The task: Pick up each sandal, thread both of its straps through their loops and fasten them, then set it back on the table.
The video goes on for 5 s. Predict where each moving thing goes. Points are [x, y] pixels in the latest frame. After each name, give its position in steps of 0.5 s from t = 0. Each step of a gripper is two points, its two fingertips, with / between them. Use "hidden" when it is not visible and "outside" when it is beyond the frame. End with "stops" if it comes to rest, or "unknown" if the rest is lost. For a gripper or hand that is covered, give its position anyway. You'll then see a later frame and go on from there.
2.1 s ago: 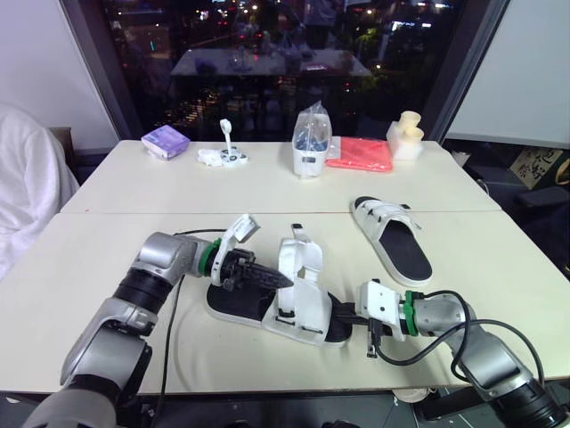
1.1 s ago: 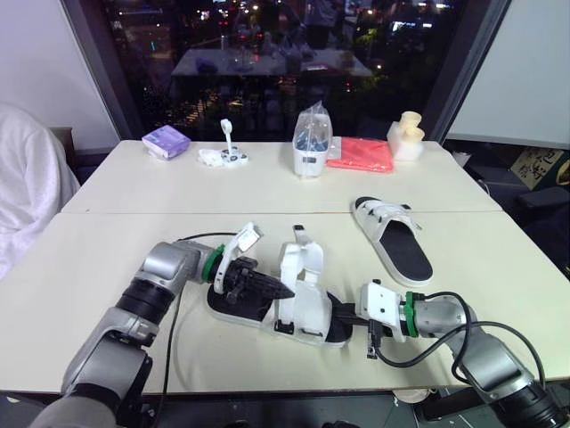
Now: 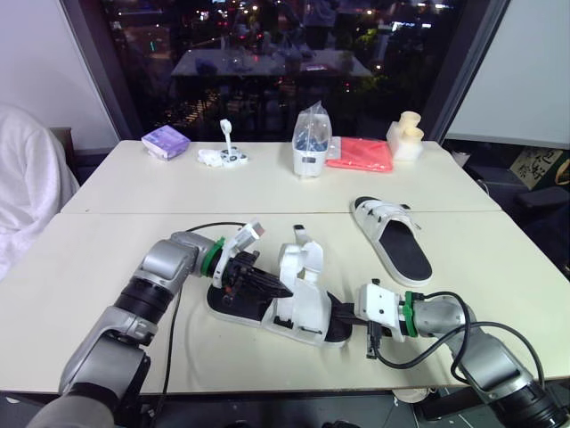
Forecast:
white sandal with black insole: [281, 307] [281, 307] [281, 307] [279, 307] [282, 307] [282, 304] [280, 303] [278, 303] [283, 299] [290, 293] [290, 292]
left gripper: [293, 294]/[291, 294] [286, 320]/[287, 305] [277, 346]/[281, 315] [260, 366]/[268, 324] [273, 370]/[278, 327] [288, 357]/[286, 346] [278, 362]/[276, 359] [277, 348]/[275, 345] [296, 307]/[294, 307] [312, 290]/[309, 292] [313, 284]/[310, 286]

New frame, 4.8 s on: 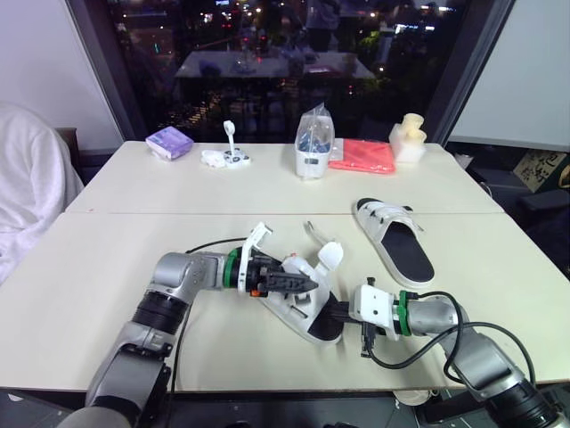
white sandal with black insole: [290, 292] [291, 292] [291, 292] [291, 292] [280, 313] [269, 333] stops
left gripper: [319, 284]/[315, 287] [305, 284]/[303, 285] [291, 284]/[290, 284] [277, 284]/[278, 282] [272, 308]/[273, 305] [266, 332]/[267, 328] [254, 300]/[252, 295] [273, 292]/[263, 276] [278, 282]/[271, 273] [283, 272]/[278, 270] [286, 261]/[283, 263]

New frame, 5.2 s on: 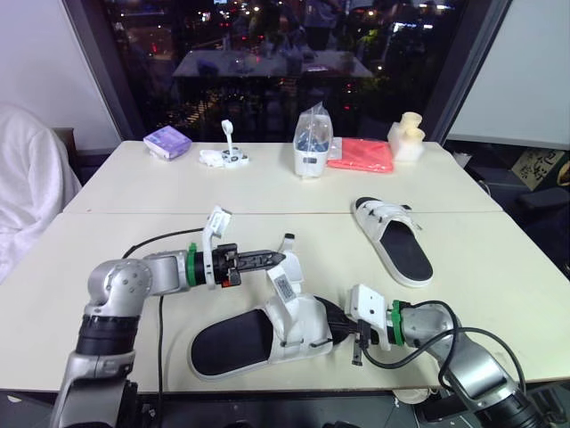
left gripper: [286, 256]/[283, 259] [284, 269]/[281, 271] [287, 259]/[284, 261] [287, 272]/[285, 273] [288, 284]/[285, 284] [287, 292]/[285, 292] [280, 276]/[274, 273] [273, 260]/[262, 255] [275, 249]/[263, 243] [290, 246]/[281, 243] [305, 242]/[299, 242]

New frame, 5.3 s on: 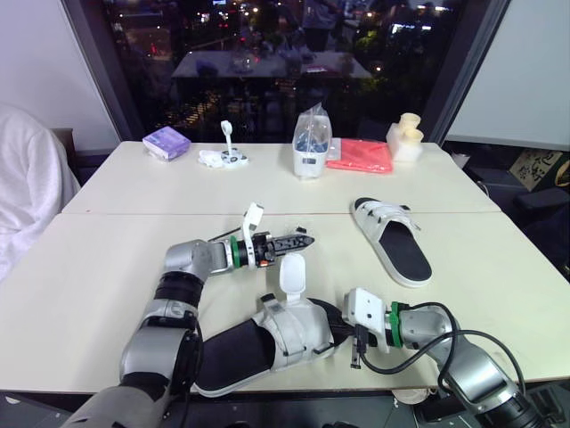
white sandal with black insole: [269, 340] [269, 340] [269, 340] [269, 335] [269, 327] [270, 318] [271, 309] [273, 310] [274, 310] [272, 310] [269, 310]
left gripper: [314, 240]/[310, 242] [315, 234]/[312, 236] [311, 224]/[308, 225] [309, 216]/[306, 217] [308, 206]/[304, 208] [312, 202]/[308, 205] [319, 203]/[316, 206] [315, 270]/[315, 268] [300, 341]/[313, 330] [276, 338]/[286, 321] [249, 318]/[253, 295]
right gripper: [309, 318]/[308, 325] [309, 318]/[308, 325] [308, 318]/[307, 325] [308, 316]/[307, 323] [307, 313]/[306, 320] [306, 310]/[305, 317] [305, 309]/[304, 316] [305, 310]/[304, 317] [304, 310]/[303, 317] [302, 311]/[301, 318] [299, 311]/[298, 318]

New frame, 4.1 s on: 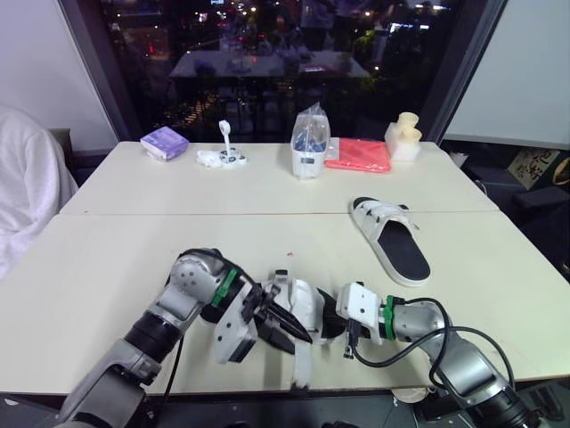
left gripper: [297, 354]/[313, 342] [270, 334]/[279, 316] [244, 314]/[246, 290] [288, 363]/[282, 331] [308, 372]/[301, 350] [311, 343]/[307, 339] [317, 304]/[313, 305] [319, 295]/[315, 297] stops

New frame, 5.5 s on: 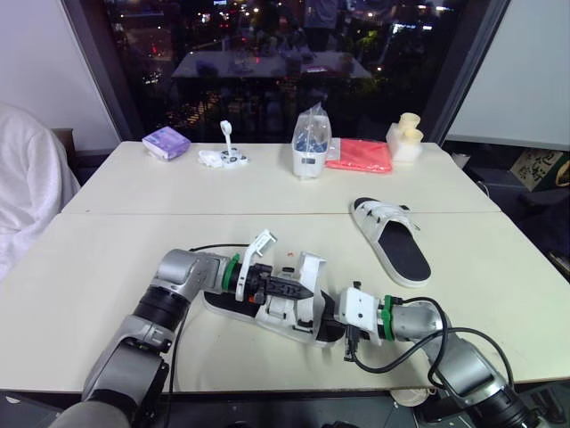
left gripper: [313, 294]/[310, 296] [314, 295]/[311, 297] [315, 295]/[311, 297] [315, 296]/[312, 298] [315, 297]/[312, 299] [315, 300]/[312, 301] [314, 305]/[312, 305] [308, 326]/[308, 324] [290, 337]/[299, 307] [273, 337]/[286, 290] [255, 363]/[267, 313]

